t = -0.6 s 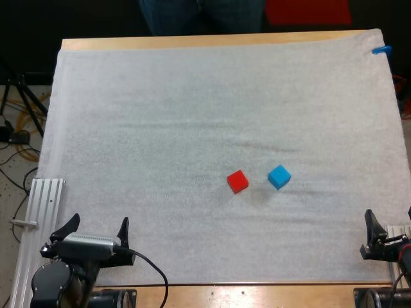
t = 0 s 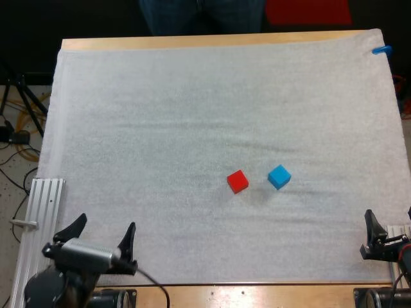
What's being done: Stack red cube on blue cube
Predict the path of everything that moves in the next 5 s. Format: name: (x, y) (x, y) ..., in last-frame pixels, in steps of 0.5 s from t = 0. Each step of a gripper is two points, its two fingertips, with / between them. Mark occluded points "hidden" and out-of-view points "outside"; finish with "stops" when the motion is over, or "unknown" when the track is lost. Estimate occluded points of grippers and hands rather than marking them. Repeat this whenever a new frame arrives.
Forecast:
robot's left gripper: (88, 218)/(131, 224) (113, 220)/(150, 249) (123, 221)/(157, 253) stops
robot's right gripper: (369, 216)/outside (369, 216)/outside (359, 215)/(400, 200) (333, 187)/(363, 161) (270, 191)/(293, 162) (241, 180)/(263, 154) (231, 183)/(251, 160) (229, 188)/(248, 167) (229, 179)/(240, 167) (247, 158)/(259, 145) (281, 156)/(294, 146)

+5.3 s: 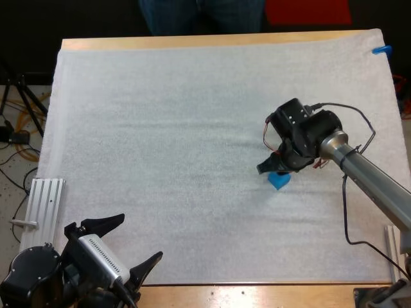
robot's left gripper: (123, 221)/(157, 253) (123, 221)/(157, 253) (123, 221)/(157, 253) (123, 221)/(157, 253) (124, 216)/(158, 247) (113, 166)/(154, 182) (83, 162)/(128, 170) (78, 204)/(127, 222) (87, 250)/(133, 270) (86, 222)/(132, 238) (99, 216)/(140, 226)
robot's right gripper: (280, 165)/(294, 155) (274, 165)/(288, 155) (275, 169)/(288, 160) (272, 171)/(293, 156) (280, 145)/(305, 131) (340, 118)/(371, 109) (384, 133)/outside (397, 187)/outside (409, 219)/outside (389, 209)/outside (373, 215)/(410, 207)

